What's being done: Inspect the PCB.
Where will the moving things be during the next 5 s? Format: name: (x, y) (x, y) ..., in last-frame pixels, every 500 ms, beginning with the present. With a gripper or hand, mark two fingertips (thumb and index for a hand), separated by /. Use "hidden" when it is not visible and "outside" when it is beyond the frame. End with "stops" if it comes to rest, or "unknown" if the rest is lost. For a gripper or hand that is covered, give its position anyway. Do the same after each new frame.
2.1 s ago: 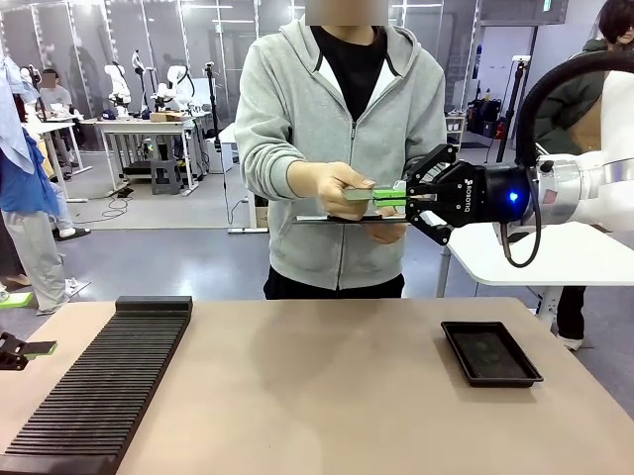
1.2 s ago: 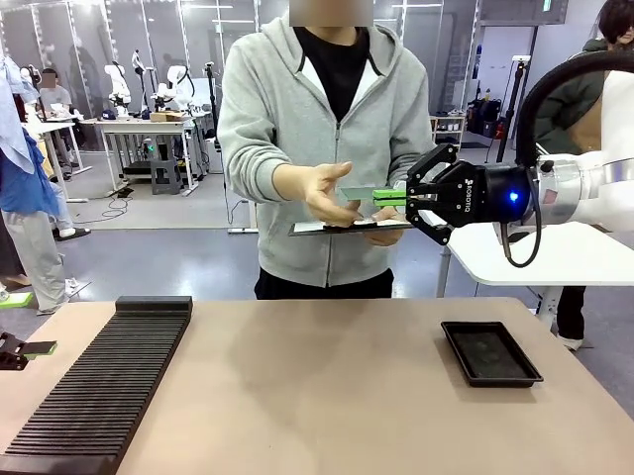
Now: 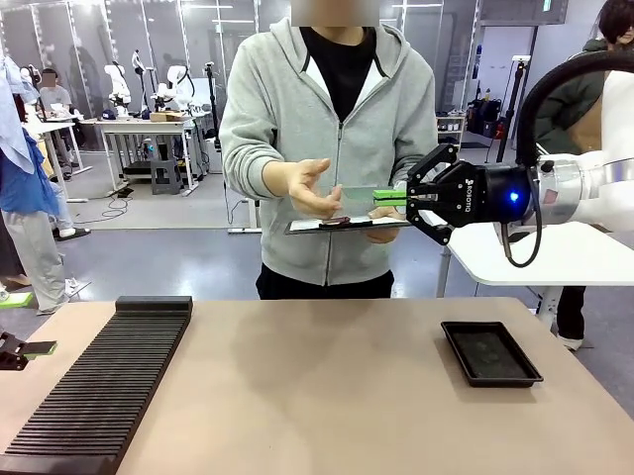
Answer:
green circuit board: (369, 194) (421, 224) (474, 262) (483, 278) (483, 291) (474, 320) (479, 333) (478, 338) (482, 340) (488, 343) (491, 348)
black clipboard with paper: (348, 224) (342, 228) (329, 231) (325, 222) (324, 213) (323, 214) (315, 208) (308, 205) (308, 206) stops
red pen: (335, 221) (327, 226) (315, 229) (313, 202) (316, 172) (328, 182) (301, 176) (304, 171) (307, 170) (308, 169) (302, 170)
hand on the left: (328, 162)/(339, 188) (327, 200)/(320, 214) (326, 219)/(313, 228) (320, 197)/(317, 204) (319, 166)/(324, 175) (330, 175)/(332, 185) (304, 171)/(308, 182) (310, 169)/(314, 179) (312, 168)/(316, 178) (313, 168)/(317, 178) (306, 167)/(310, 177)
hand on the right: (371, 215)/(359, 231) (367, 219)/(360, 236) (357, 221)/(352, 237) (356, 214)/(342, 228) (359, 207)/(336, 220) (354, 211)/(340, 221) (344, 203)/(327, 214) (337, 200)/(326, 211) (338, 200)/(329, 211) stops
robot's right gripper: (374, 199)/(374, 197) (427, 237)/(427, 235) (480, 280)/(480, 279) (489, 291)/(489, 290) (487, 312)/(486, 311) (483, 340)/(482, 339) (488, 353)/(487, 353) (487, 360)/(486, 359) (497, 363)/(477, 349) (511, 352)/(482, 336) (521, 346)/(486, 329)

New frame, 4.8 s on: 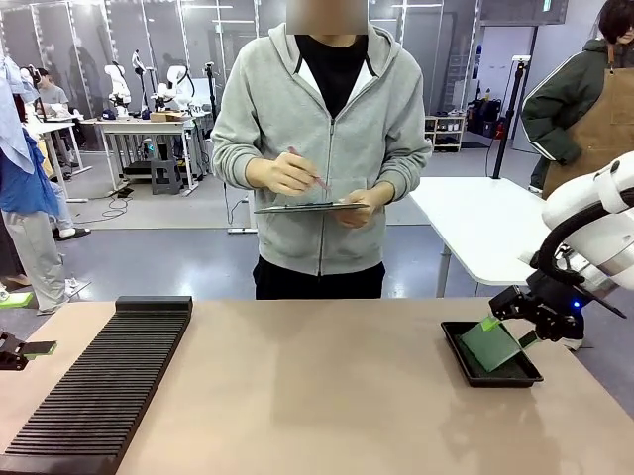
red pen: (309, 169) (290, 170) (294, 168) (299, 159) (280, 169) (293, 168) (306, 163) (312, 166) (297, 167) (288, 167) (300, 166)
hand on the left: (313, 168)/(317, 178) (295, 166)/(299, 176) (297, 165)/(301, 174) (303, 158)/(307, 167) (285, 167)/(289, 178) (299, 165)/(303, 175) (312, 162)/(316, 172) (316, 166)/(321, 175) (302, 167)/(307, 176) (294, 166)/(299, 175) (305, 164)/(310, 173)
robot's right gripper: (519, 346)/(485, 329) (520, 349)/(484, 333) (520, 349)/(484, 332) (520, 349)/(485, 332) (524, 347)/(489, 328) (561, 331)/(532, 292) (573, 327)/(563, 268) (587, 341)/(589, 274) (583, 354)/(588, 286) stops

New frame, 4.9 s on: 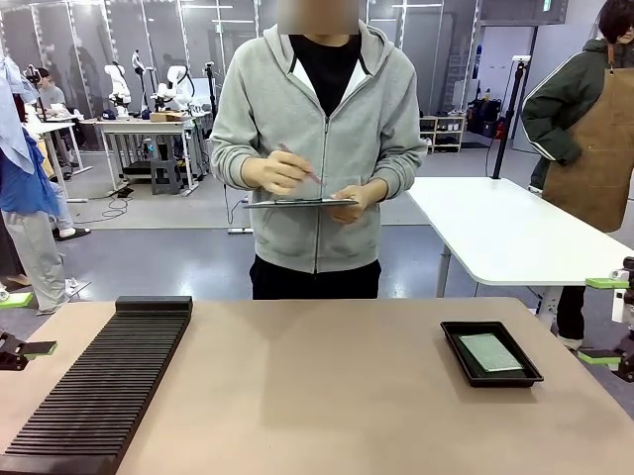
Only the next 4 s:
black clipboard with paper: (301, 203) (311, 205) (317, 199) (316, 195) (328, 197) (345, 199) (341, 200) (337, 202) (333, 203)
red pen: (301, 165) (297, 168) (276, 160) (298, 177) (318, 185) (335, 191) (332, 193) (328, 196) (325, 198)
hand on the left: (306, 163)/(311, 172) (302, 167)/(306, 176) (285, 159)/(287, 169) (308, 172)/(302, 177) (304, 183)/(304, 197) (290, 191)/(299, 219) (292, 192)/(301, 216) (294, 193)/(302, 213) (295, 194)/(304, 210)
hand on the right: (334, 196)/(325, 209) (337, 198)/(330, 211) (349, 191)/(329, 205) (353, 187)/(329, 205) (363, 187)/(336, 207) (375, 188)/(344, 208) (369, 191)/(343, 208) (363, 194)/(343, 208) (357, 197)/(343, 209)

